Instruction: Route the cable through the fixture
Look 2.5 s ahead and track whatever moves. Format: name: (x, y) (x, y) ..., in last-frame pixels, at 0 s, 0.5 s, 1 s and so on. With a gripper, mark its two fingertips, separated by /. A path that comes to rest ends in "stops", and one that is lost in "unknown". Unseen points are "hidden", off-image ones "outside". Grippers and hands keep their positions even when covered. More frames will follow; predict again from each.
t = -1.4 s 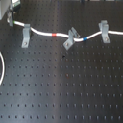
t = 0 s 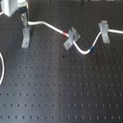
white cable with colored bands: (61, 32) (60, 33) (59, 33) (58, 33) (57, 33) (56, 34)
robot gripper: (25, 27)/(28, 26) (22, 24)/(24, 24) (20, 23)/(22, 22) (19, 24)/(22, 23) (19, 25)/(21, 24) (18, 26)/(21, 26)

